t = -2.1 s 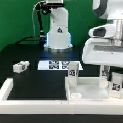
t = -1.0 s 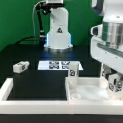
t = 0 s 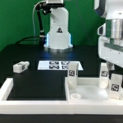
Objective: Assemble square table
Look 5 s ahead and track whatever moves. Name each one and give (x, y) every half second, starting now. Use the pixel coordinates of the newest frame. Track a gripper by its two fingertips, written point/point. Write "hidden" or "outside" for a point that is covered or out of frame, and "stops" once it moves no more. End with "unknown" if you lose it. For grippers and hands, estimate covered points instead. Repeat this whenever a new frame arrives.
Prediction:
gripper: (113, 77)/outside (110, 78)/outside (106, 83)/outside (109, 83)/(119, 85) (108, 81)/(113, 84) (108, 81)/(111, 84) (109, 78)/outside (104, 84)/outside (109, 86)/outside (110, 86)/(119, 88) (112, 84)/(114, 88)

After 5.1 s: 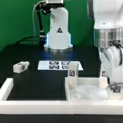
gripper: (111, 84)/(113, 88) (113, 83)/(112, 87) (114, 83)/(113, 87) (114, 81)/(113, 90) (115, 82)/(115, 90) (116, 81)/outside (107, 83)/outside (105, 84)/outside (111, 85)/(121, 87) (113, 85)/(121, 88) (114, 85)/(119, 88)

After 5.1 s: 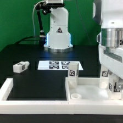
gripper: (114, 85)/(118, 88) (116, 85)/(115, 89) (115, 84)/(114, 90) (95, 70)/(96, 74) (96, 71)/(97, 75) (81, 64)/(84, 65) (72, 62)/(82, 63) (41, 61)/(56, 62) (23, 61)/(39, 63) (9, 59)/(23, 60) (5, 57)/(17, 58)

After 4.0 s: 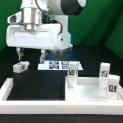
white table leg: (21, 67) (21, 67) (21, 67) (21, 67) (21, 67) (21, 67) (21, 67) (21, 67) (21, 67) (21, 57) (33, 51)
gripper: (23, 61)/(39, 63) (9, 59)/(23, 60) (5, 57)/(17, 58) (6, 59)/(19, 59) (8, 62)/(20, 63) (11, 65)/(23, 67) (16, 65)/(27, 67) (18, 66)/(23, 67) (18, 66)/(23, 67) (20, 52)/(27, 52) (20, 53)/(27, 53)

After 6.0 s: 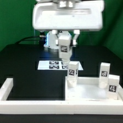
white table leg: (65, 49) (71, 63) (75, 69) (79, 75) (70, 74) (75, 80) (74, 83) (73, 83) (72, 83) stops
gripper: (60, 46)/(69, 46) (67, 59)/(77, 60) (66, 62)/(76, 62) (75, 71)/(86, 71) (65, 71)/(75, 71) (71, 76)/(81, 76) (70, 79)/(80, 80) (66, 79)/(84, 80) (64, 79)/(86, 81) (56, 71)/(78, 72) (61, 71)/(84, 71)

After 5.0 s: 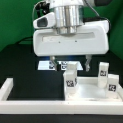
white table leg: (112, 87) (112, 87) (113, 88) (115, 88) (116, 88) stops
white table leg: (71, 84) (72, 85) (73, 85) (74, 85) (75, 85) (74, 85) (76, 84) (76, 84) (76, 84) (76, 84) (79, 84)
white square tabletop: (92, 89) (92, 89) (93, 90) (94, 90) stops
gripper: (61, 71)/(84, 71) (63, 80)/(86, 80) (69, 80)/(82, 81) (71, 81)/(80, 81) (71, 81)/(80, 83) (72, 80)/(77, 83) (77, 80)/(78, 82) (85, 81)/(83, 86) (77, 76)/(88, 83) (72, 77)/(91, 83) (77, 78)/(85, 81)

